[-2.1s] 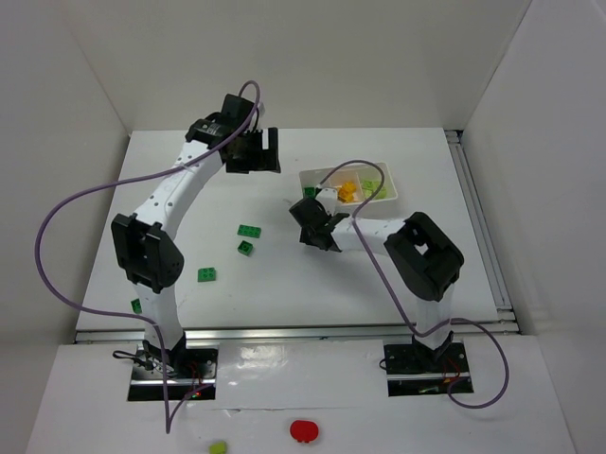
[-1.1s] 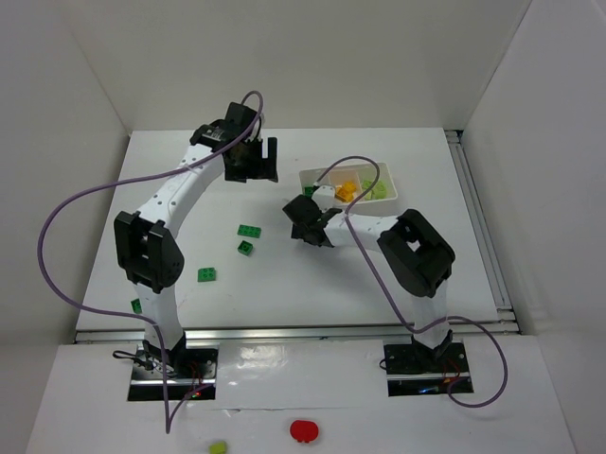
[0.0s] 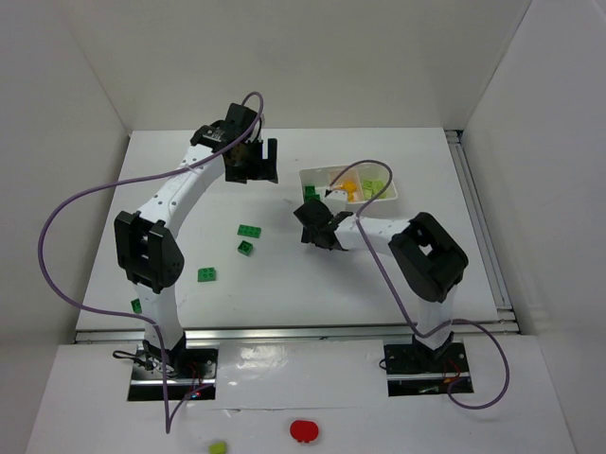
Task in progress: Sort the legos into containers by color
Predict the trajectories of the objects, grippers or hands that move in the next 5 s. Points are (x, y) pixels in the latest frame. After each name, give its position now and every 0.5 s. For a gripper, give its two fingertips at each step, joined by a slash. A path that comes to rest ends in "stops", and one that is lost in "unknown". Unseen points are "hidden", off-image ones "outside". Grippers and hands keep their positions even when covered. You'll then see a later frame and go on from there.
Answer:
small green lego brick: (245, 248) (245, 248) (245, 248) (245, 248) (246, 247) (249, 237) (268, 205) (298, 186) (311, 190) stops
left gripper: (273, 140)/(235, 142) (273, 140)/(235, 142) (269, 170)/(233, 172) (261, 225)/(228, 228) (261, 239)/(230, 242) (262, 239)/(241, 239) (275, 205)/(261, 206) (306, 183)/(286, 184) (299, 192)/(273, 196) (282, 209)/(258, 219) (269, 221)/(247, 234)
right gripper: (303, 241)/(317, 246) (325, 234)/(337, 241) (322, 222)/(333, 228) (310, 189)/(327, 190) (305, 186)/(334, 188) (314, 190)/(342, 192) (326, 192)/(354, 196) (343, 193)/(373, 198) (349, 198)/(380, 203) (347, 199)/(378, 204) (344, 201)/(376, 205)

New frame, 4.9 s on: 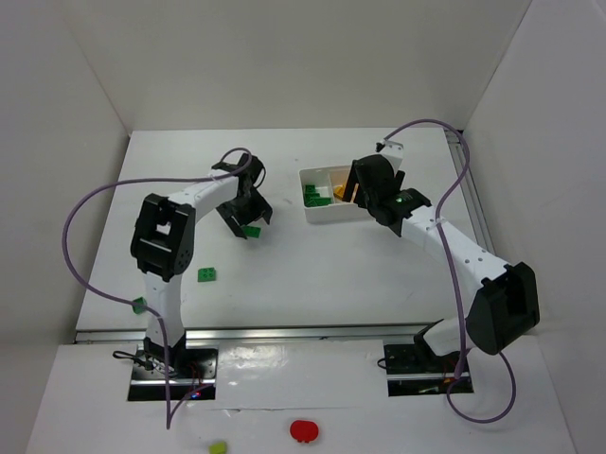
white three-compartment tray: (348, 192) (348, 192) (348, 192) (348, 192) (348, 192) (348, 192) (348, 192) (348, 192) (348, 192) (344, 192) (327, 193)
long green lego brick: (249, 231) (261, 217) (266, 213) (271, 210) (271, 211) (271, 206) (297, 178) (311, 191) (313, 194) (309, 194) (293, 193)
green lego brick: (322, 201) (322, 201) (322, 201) (322, 201) (322, 201) (322, 201) (322, 201) (322, 201) (322, 201) (318, 200) (302, 200)
left gripper: (269, 223)/(245, 238) (267, 210)/(255, 219) (271, 207)/(258, 215) (278, 204)/(252, 215) (283, 207)/(260, 215) (279, 202)/(264, 208) (303, 173)/(287, 178) (324, 180)/(297, 184) (271, 178)/(242, 186) (194, 202)/(170, 219) (178, 215)/(156, 238)
right gripper: (345, 201)/(376, 205) (343, 201)/(374, 205) (343, 201)/(374, 205) (342, 201)/(373, 206) (342, 202)/(372, 206) (342, 202)/(372, 206) (342, 202)/(373, 206) (345, 202)/(376, 206) (305, 190)/(334, 192) (279, 198)/(306, 195) (266, 199)/(293, 195)

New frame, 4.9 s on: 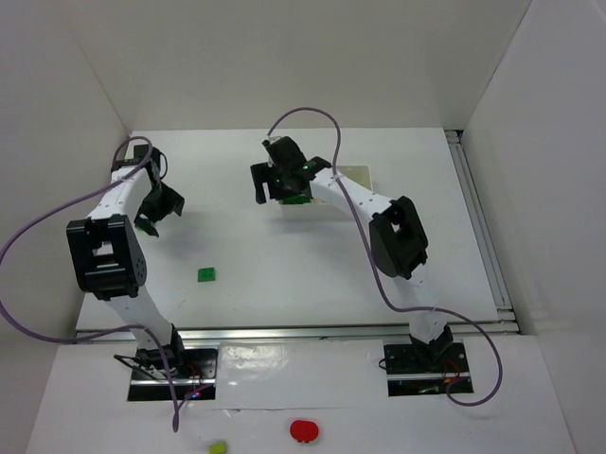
green rectangular lego brick: (145, 224) (145, 224) (145, 224) hidden hidden (203, 219) hidden (298, 181) (301, 186) stops
left gripper: (180, 215)/(157, 236) (169, 218)/(151, 242) (161, 219)/(147, 240) (156, 222)/(149, 234) (148, 211)/(142, 225) (207, 214)/(197, 226) (281, 175)/(271, 182) (290, 177)/(274, 185) (249, 177)/(224, 188) (169, 177)/(137, 203) (175, 181)/(146, 205)
right gripper: (260, 202)/(287, 198) (287, 187)/(316, 184) (292, 191)/(320, 187) (293, 194)/(320, 190) (295, 199)/(322, 195) (296, 200)/(323, 196) (344, 187)/(375, 193) (343, 190)/(373, 195) (312, 208)/(338, 207) (230, 279)/(204, 257) (219, 282)/(192, 262)

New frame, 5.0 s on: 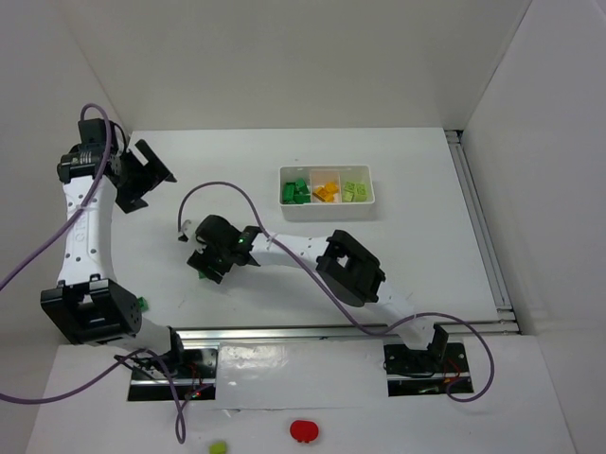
flat green lego brick: (206, 274) hidden hidden hidden hidden hidden (297, 191) (298, 192) (298, 193) (298, 193) hidden
left gripper: (175, 181)/(146, 205) (180, 183)/(151, 208) (183, 183)/(153, 207) (184, 184)/(157, 208) (186, 186)/(158, 209) (188, 206)/(158, 228) (178, 241)/(148, 264) (160, 256)/(134, 280) (150, 240)/(125, 265) (153, 255)/(133, 282) (151, 279)/(132, 303)
right gripper: (219, 282)/(192, 262) (215, 281)/(187, 262) (213, 282)/(184, 264) (210, 274)/(182, 255) (217, 260)/(196, 239) (293, 171)/(309, 173) (292, 185)/(312, 183) (290, 182)/(318, 179) (243, 228)/(243, 209) (213, 263)/(188, 234) (234, 232)/(212, 199)

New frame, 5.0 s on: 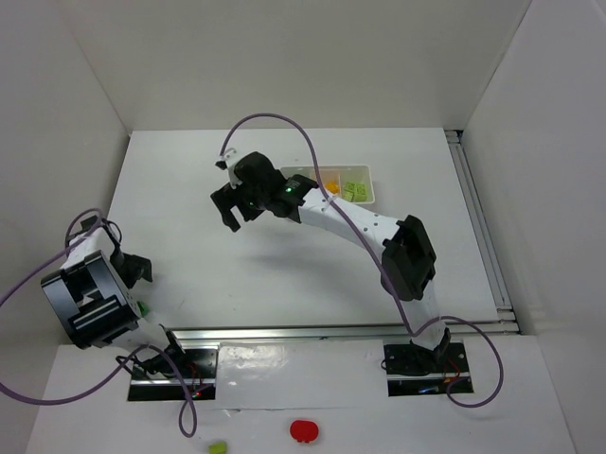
small green lego brick: (141, 308) (139, 306) (140, 303) (140, 303) (140, 303) (140, 303) (150, 298) (150, 298) (151, 296) (162, 286) (170, 277)
left gripper: (151, 280)/(132, 305) (152, 273)/(133, 300) (151, 259)/(136, 290) (141, 259)/(122, 286) (146, 278)/(127, 301) (151, 281)/(130, 303) (162, 276)/(141, 302) (164, 275)/(143, 303) (168, 280)/(149, 303) (170, 278)/(159, 292) (177, 271)/(167, 283)

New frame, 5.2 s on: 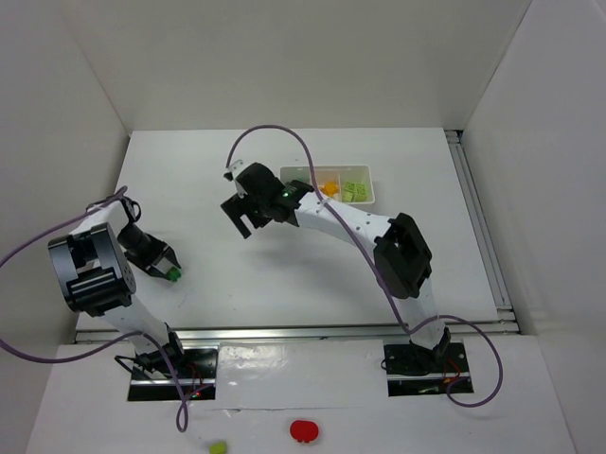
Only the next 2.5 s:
small green lego brick: (173, 274) (175, 271) (189, 253) (236, 208) (292, 185) (292, 187)
left gripper: (180, 268)/(169, 280) (182, 265)/(172, 277) (196, 247)/(186, 259) (243, 203)/(231, 213) (301, 177)/(282, 187) (301, 173)/(271, 182)
right gripper: (247, 237)/(223, 205) (255, 234)/(232, 202) (272, 217)/(267, 193) (310, 186)/(337, 184) (345, 173)/(378, 180) (353, 171)/(389, 181)

